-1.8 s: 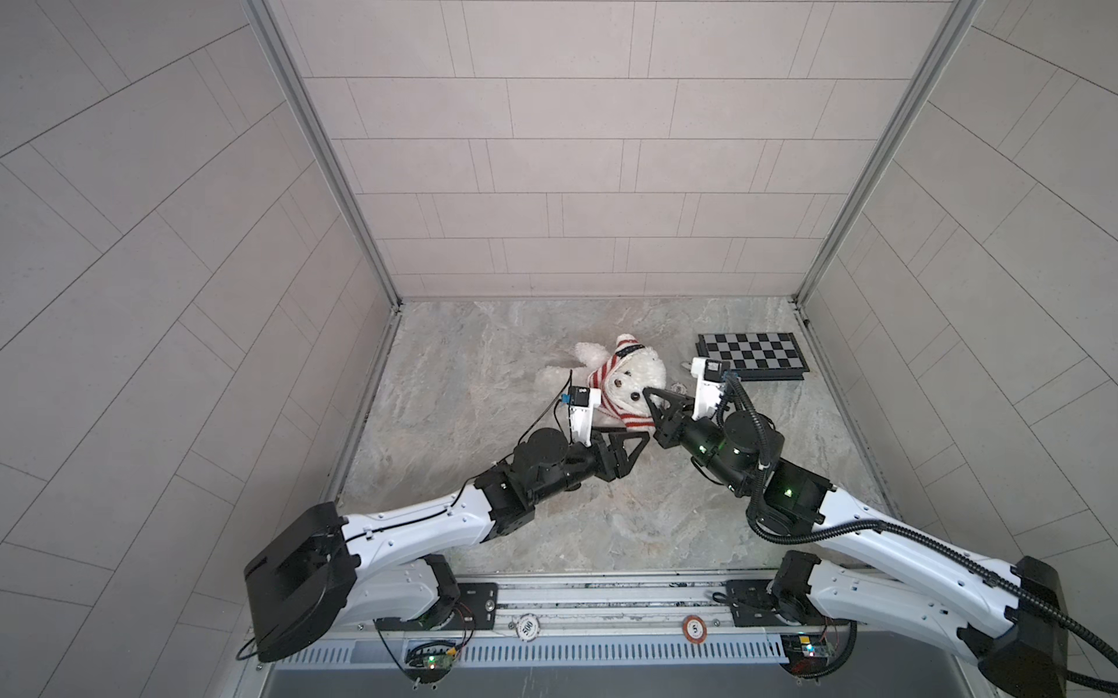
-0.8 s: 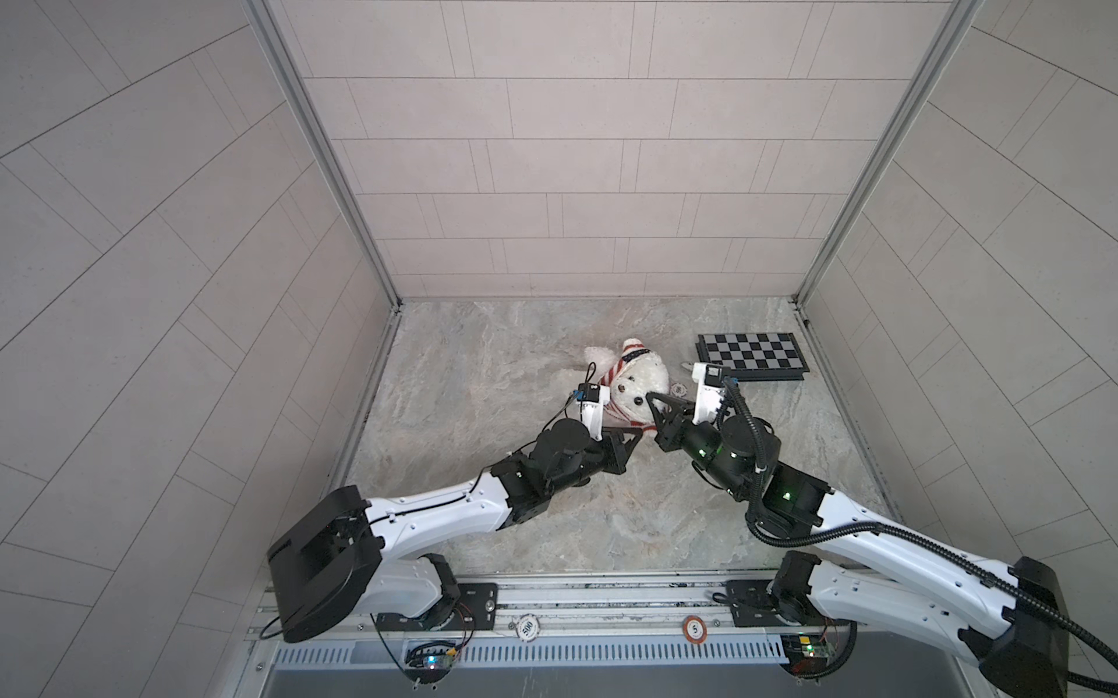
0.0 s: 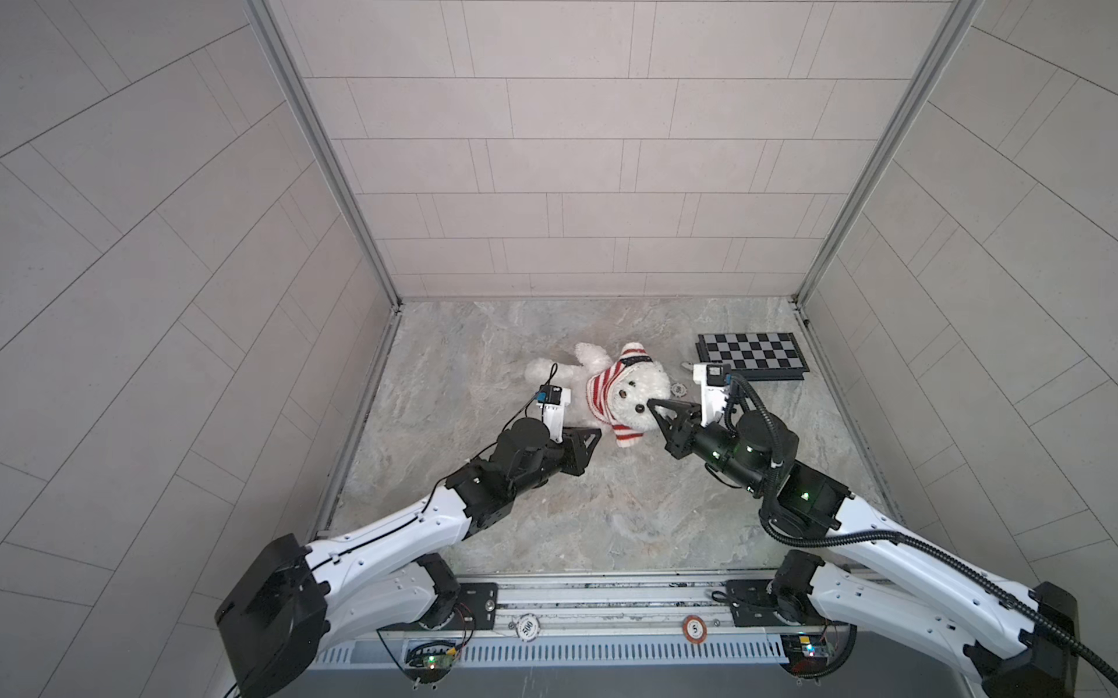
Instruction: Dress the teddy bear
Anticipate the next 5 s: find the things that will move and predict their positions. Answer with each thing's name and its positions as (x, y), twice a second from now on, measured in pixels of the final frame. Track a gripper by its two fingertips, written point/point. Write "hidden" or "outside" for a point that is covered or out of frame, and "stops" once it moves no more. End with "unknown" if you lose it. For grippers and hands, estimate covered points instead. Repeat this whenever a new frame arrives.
white teddy bear: (606, 389) (596, 413) (589, 433) (594, 437) (597, 438) (595, 438) (591, 443) (595, 446) (602, 443) stops
red and white striped sweater: (615, 394) (603, 411) (594, 424) (584, 430) (579, 432) (577, 433) (576, 438) (583, 440) (589, 436) stops
left gripper: (603, 433)/(597, 429) (589, 421)/(585, 415) (577, 411)/(574, 403) (561, 410)/(559, 405) (552, 415)/(549, 410) (554, 423)/(551, 418) (570, 438)/(564, 431) (573, 446)/(567, 439) stops
right gripper: (646, 403)/(652, 398) (642, 428)/(644, 419) (639, 449)/(638, 437) (644, 454)/(645, 442) (647, 453)/(650, 441) (645, 449)/(651, 438) (641, 452)/(648, 441) (643, 458)/(650, 446) (643, 462)/(655, 443) (634, 463)/(654, 435) (620, 453)/(638, 423)

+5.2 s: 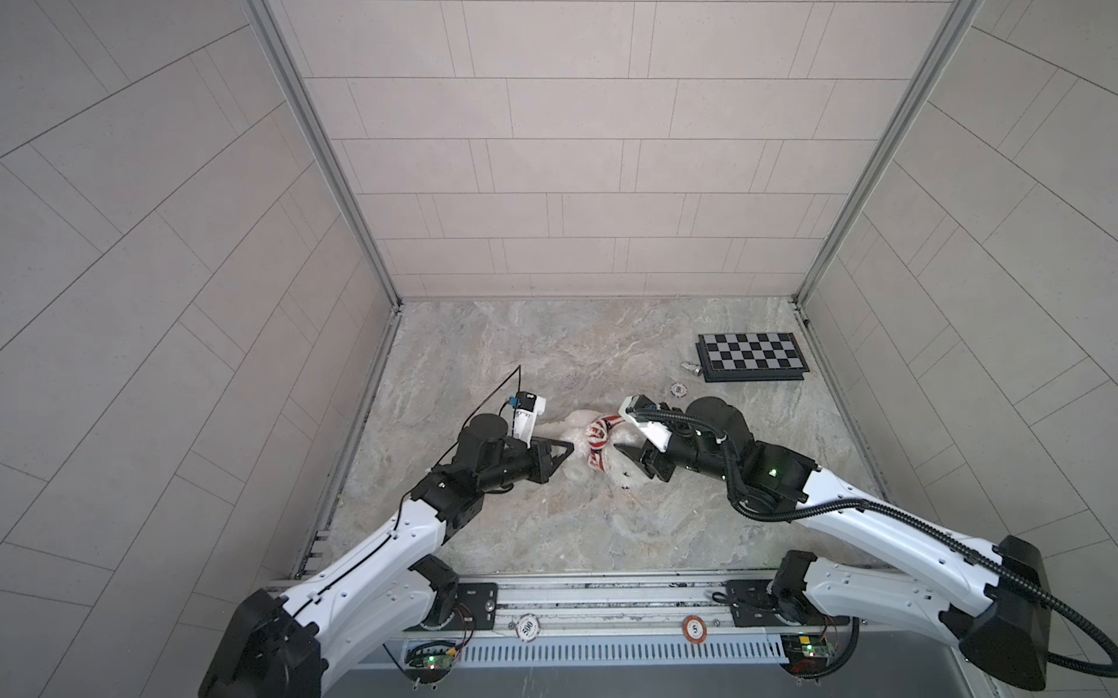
left gripper: (575, 448)/(570, 441) (573, 444)/(568, 438) (563, 440)/(559, 435) (584, 438)/(580, 432) (611, 440)/(606, 433) (624, 447)/(618, 441) (596, 435)/(590, 429) (606, 447)/(603, 441) (605, 447)/(601, 443) (583, 451)/(580, 447) (560, 453)/(558, 450)
right gripper: (613, 445)/(627, 417) (620, 459)/(630, 428) (632, 457)/(633, 436) (635, 459)/(635, 441) (636, 459)/(636, 441) (636, 461)/(641, 447) (641, 462)/(645, 450) (641, 462)/(645, 450) (643, 461)/(646, 449) (657, 458)/(657, 441) (664, 456)/(664, 437)

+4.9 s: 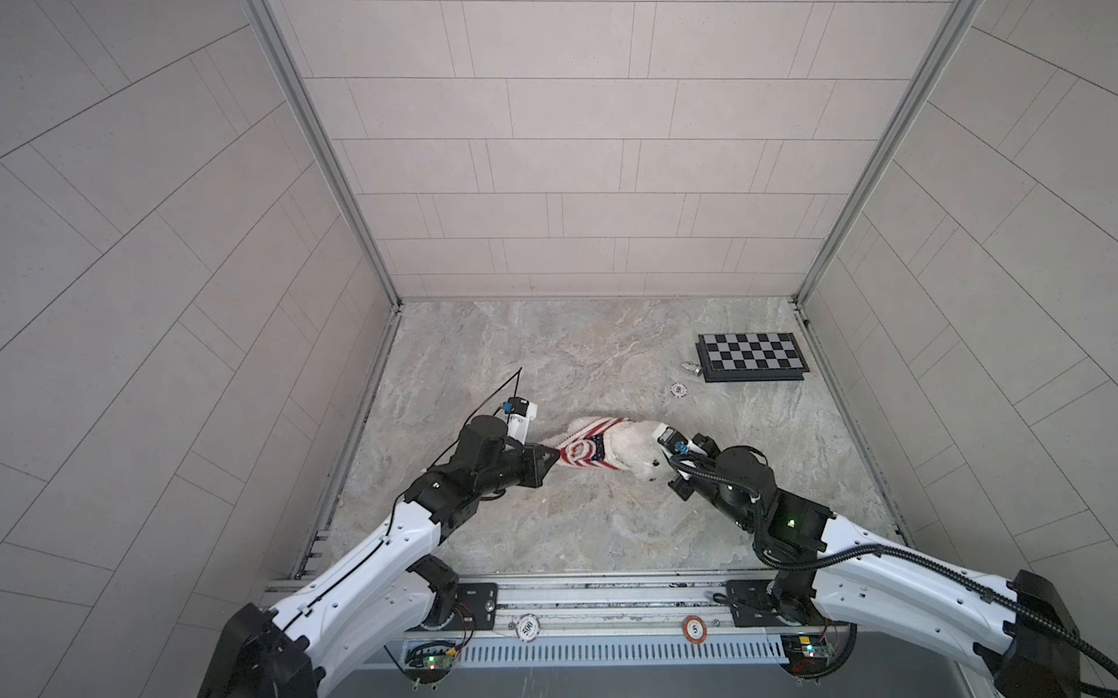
white teddy bear: (615, 447) (615, 444) (615, 437) (611, 451) (609, 462) (607, 462) (590, 465) (587, 466) (587, 464) (587, 458) (580, 454)
red and white striped sweater: (590, 443) (588, 441) (592, 432) (591, 448) (586, 462) (582, 462) (568, 462) (566, 462) (566, 461) (564, 457) (560, 454)
left gripper: (561, 454)/(559, 450) (558, 448)/(554, 444) (562, 443)/(557, 437) (607, 461)/(598, 446) (634, 459)/(620, 445) (633, 453)/(628, 447) (610, 443)/(608, 438) (606, 441)/(604, 438) (605, 441)/(603, 436) (608, 445)/(585, 425) (613, 441)/(588, 426)
right gripper: (664, 457)/(664, 438) (661, 450)/(666, 433) (654, 442)/(665, 429) (646, 456)/(653, 444) (638, 464)/(646, 450) (633, 461)/(643, 449) (640, 473)/(657, 444) (637, 487)/(651, 452) (633, 487)/(648, 461) (644, 459)/(653, 445) (628, 451)/(637, 435)

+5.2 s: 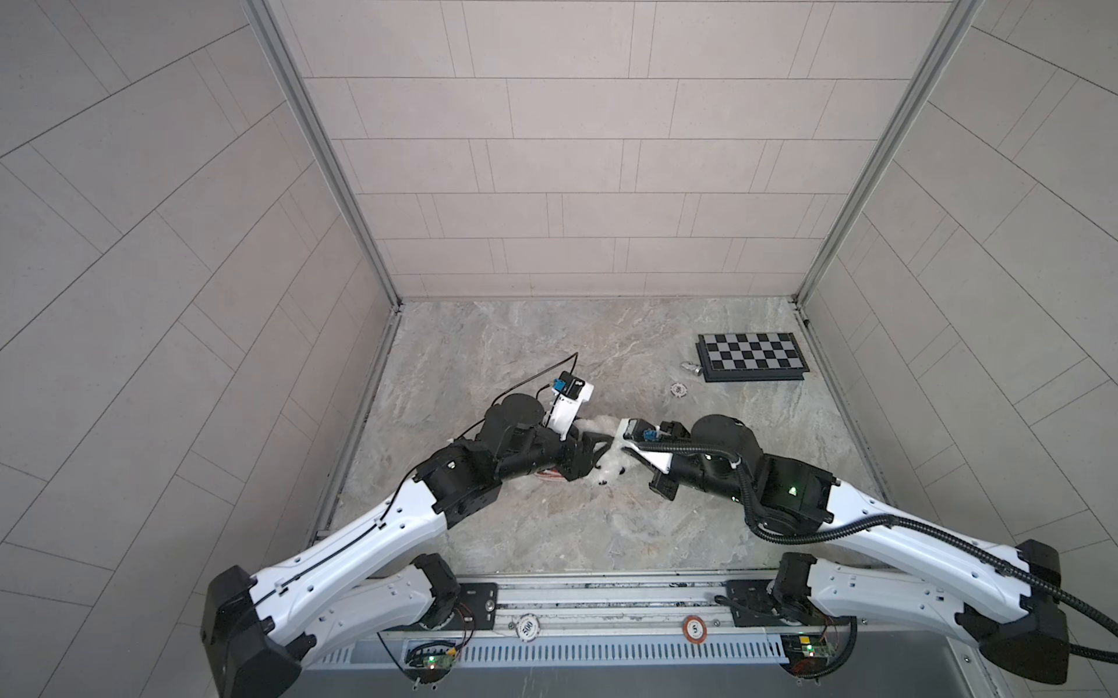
white teddy bear: (576, 452) (573, 443) (579, 441) (589, 452) (601, 444) (615, 435) (620, 436) (612, 432) stops
red and white striped sweater: (557, 452) (551, 449) (551, 449) (561, 457) (590, 451) (627, 444) (640, 443) (627, 437) (617, 433) stops
left gripper: (615, 440)/(590, 428) (590, 422)/(583, 416) (583, 424)/(580, 418) (589, 440)/(586, 433) (600, 434)/(587, 420) (614, 429)/(589, 407) (614, 430)/(603, 420) (592, 422)/(586, 415) (577, 417)/(573, 412) stops
right gripper: (620, 448)/(629, 431) (622, 460)/(638, 434) (637, 479)/(656, 445) (635, 478)/(654, 449) (640, 467)/(648, 448) (645, 460)/(643, 443) (643, 466)/(640, 447) (638, 452)/(641, 429) (630, 437)/(638, 416) (625, 430)/(631, 420) (623, 429)/(628, 424)

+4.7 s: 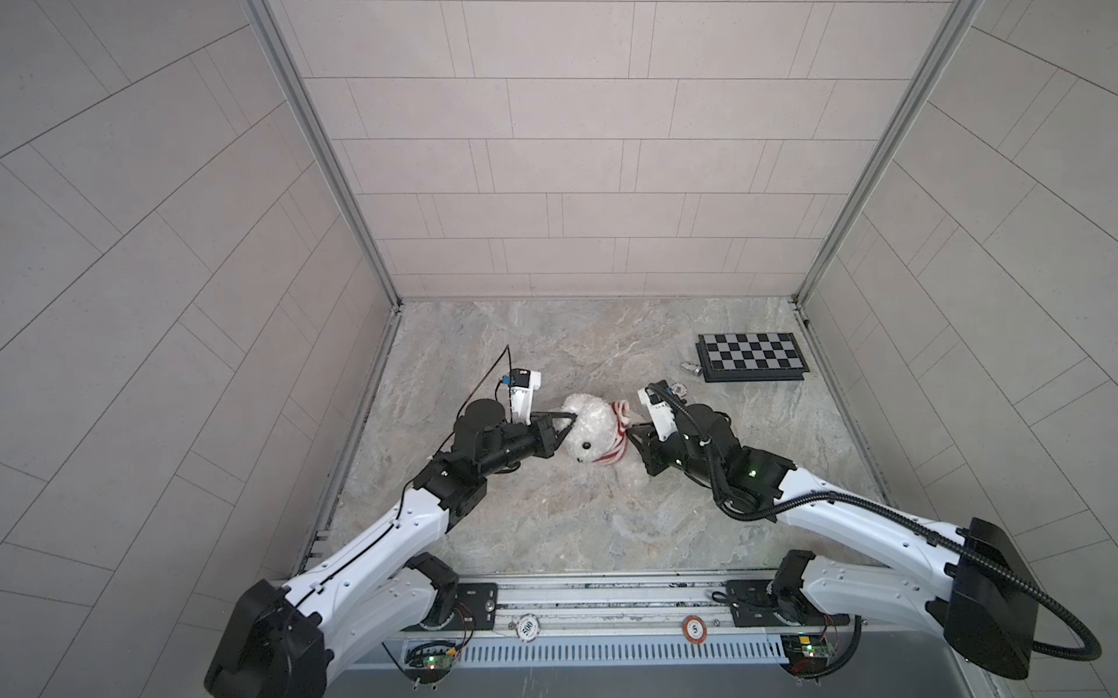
left gripper: (578, 417)/(573, 412) (580, 419)/(575, 414) (582, 421)/(576, 415) (581, 420)/(576, 415) (575, 419)/(571, 415) (568, 420)/(564, 417) (560, 422)/(557, 418) (558, 418)/(554, 415) (555, 415)/(551, 411) (554, 410)/(550, 407) (547, 410)/(545, 405)
right gripper: (625, 429)/(631, 424) (621, 429)/(625, 424) (617, 430)/(621, 425) (618, 431)/(621, 426) (632, 431)/(635, 426) (651, 439)/(655, 434) (669, 450)/(673, 445) (667, 449)/(676, 443) (666, 449)/(678, 442) (646, 456)/(662, 443) (625, 456)/(644, 438)

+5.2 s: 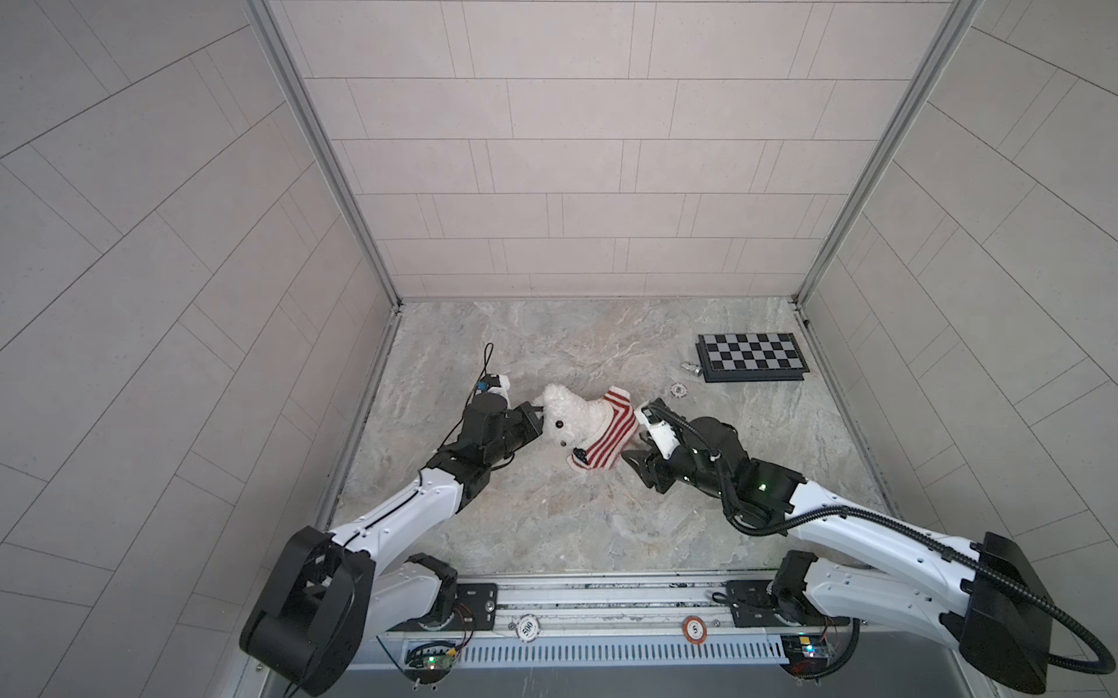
right gripper: (620, 454)/(639, 435) (617, 461)/(629, 442) (611, 452)/(620, 438) (604, 446)/(614, 437) (613, 445)/(618, 438) (622, 447)/(626, 440) (631, 449)/(635, 442) (627, 450)/(634, 442) (615, 434)/(622, 427) (603, 415)/(610, 408) (601, 412)/(608, 405)

